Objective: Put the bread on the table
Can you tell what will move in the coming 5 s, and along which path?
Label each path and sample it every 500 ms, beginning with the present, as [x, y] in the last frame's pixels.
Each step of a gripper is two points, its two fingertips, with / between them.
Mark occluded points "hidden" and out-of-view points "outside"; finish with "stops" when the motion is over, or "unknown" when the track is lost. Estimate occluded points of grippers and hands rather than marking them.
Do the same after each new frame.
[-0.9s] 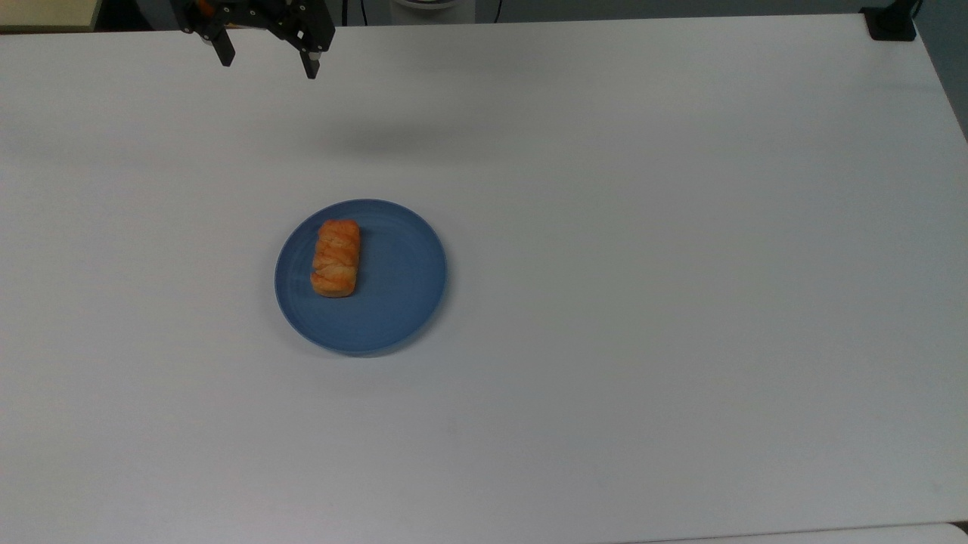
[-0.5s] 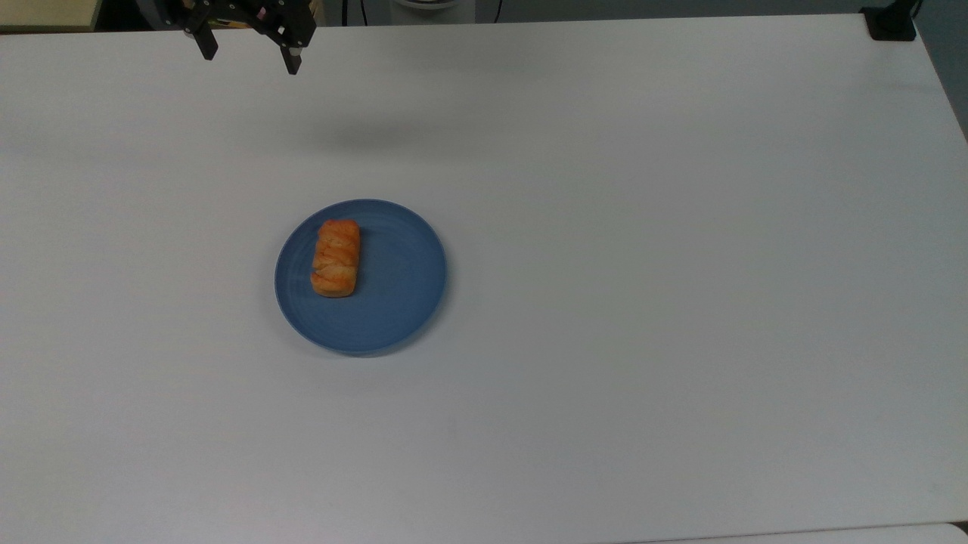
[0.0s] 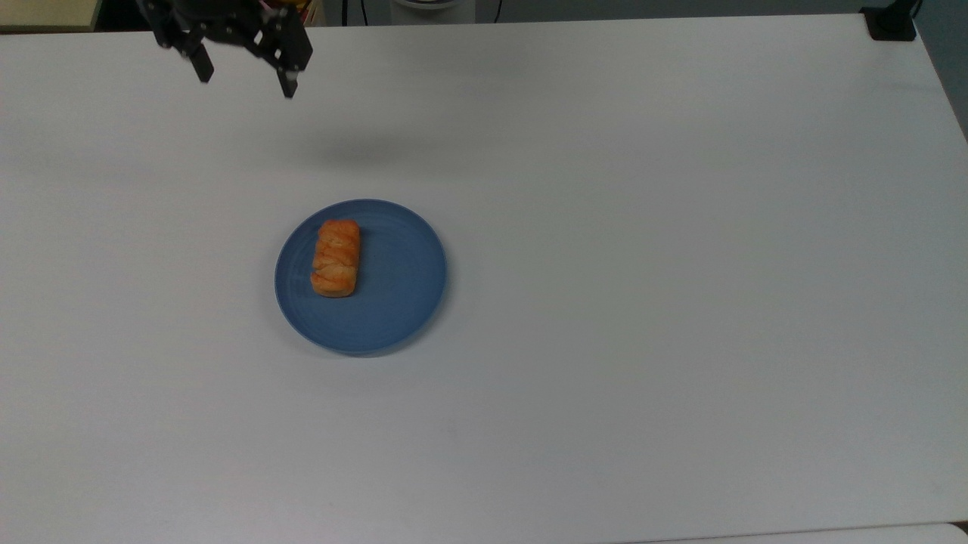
golden bread pastry: [336, 258] [336, 258] [336, 258] [338, 258] [335, 259] [310, 255] [214, 221] [94, 160] [72, 136] [65, 134] [55, 134]
gripper: [216, 90]/[290, 100] [238, 169]/[306, 180] [275, 218]/[342, 227] [317, 261]/[380, 272] [338, 270]/[355, 273] [320, 266]/[328, 267] [212, 233]/[219, 234] [97, 173]/[103, 174] [84, 154]/[90, 154] [80, 157]/[111, 159] [47, 144]/[112, 148]

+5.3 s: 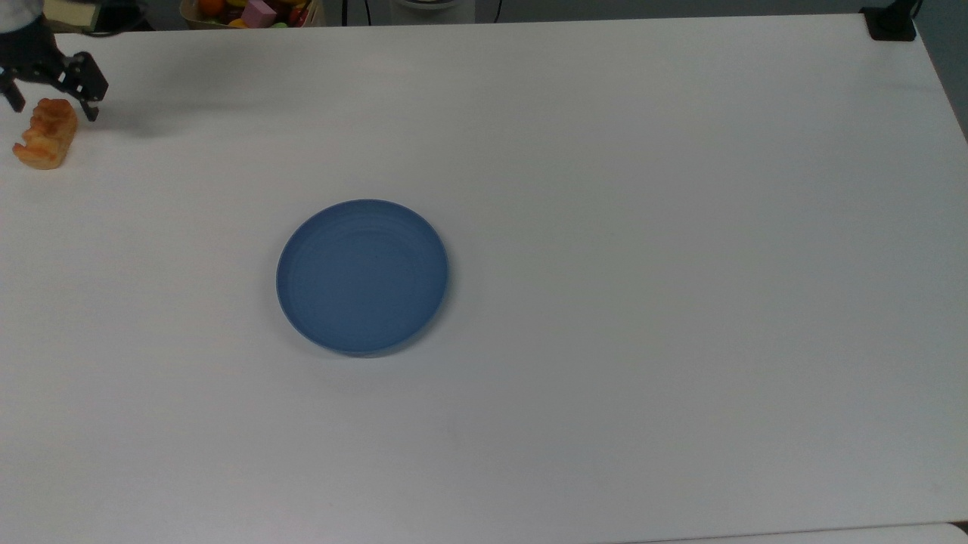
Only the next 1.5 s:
gripper: [46, 132]/[110, 139] [114, 27]/[189, 32] [275, 19]/[355, 12] unknown

